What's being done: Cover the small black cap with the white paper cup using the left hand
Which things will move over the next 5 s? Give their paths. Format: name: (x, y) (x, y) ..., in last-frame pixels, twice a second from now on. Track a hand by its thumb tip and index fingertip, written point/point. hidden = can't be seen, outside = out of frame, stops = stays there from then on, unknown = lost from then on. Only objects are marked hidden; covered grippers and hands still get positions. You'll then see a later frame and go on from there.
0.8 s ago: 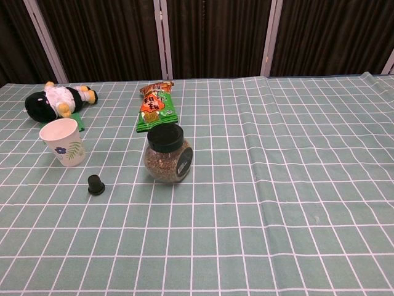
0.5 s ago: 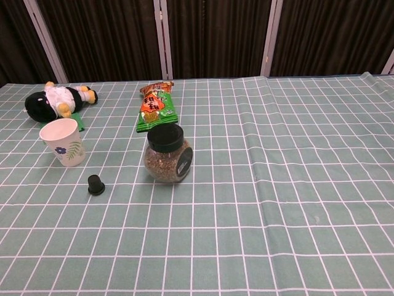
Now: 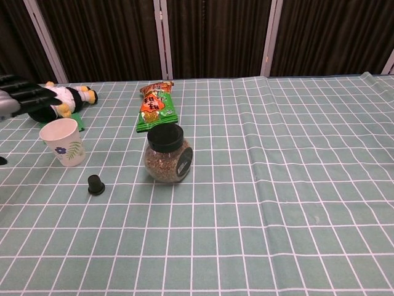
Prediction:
white floral paper cup: (63, 142) (64, 143) (64, 142) (65, 128) (55, 131) (56, 143) (56, 146) (55, 147) (53, 150) (56, 142) (70, 120)
left robot hand: (6, 162)/(61, 102) (32, 157)/(72, 117) (54, 151)/(78, 126) (60, 137)/(55, 108) (55, 138)/(42, 112) (48, 144)/(47, 99) (44, 154)/(63, 99) (52, 170)/(85, 119) (61, 170)/(79, 139) (73, 155)/(78, 127) (79, 119)/(78, 99)

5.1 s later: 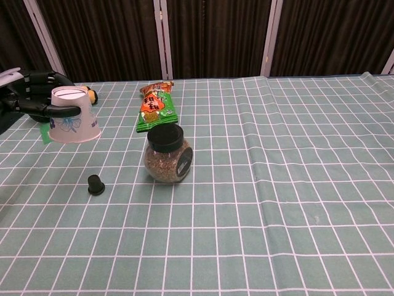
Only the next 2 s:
white floral paper cup: (74, 115) (91, 144) (97, 164) (99, 171) (99, 171)
left robot hand: (80, 111)/(78, 92) (95, 140)/(93, 120) (98, 157)/(96, 132) (73, 146)/(71, 98) (24, 131)/(23, 50)

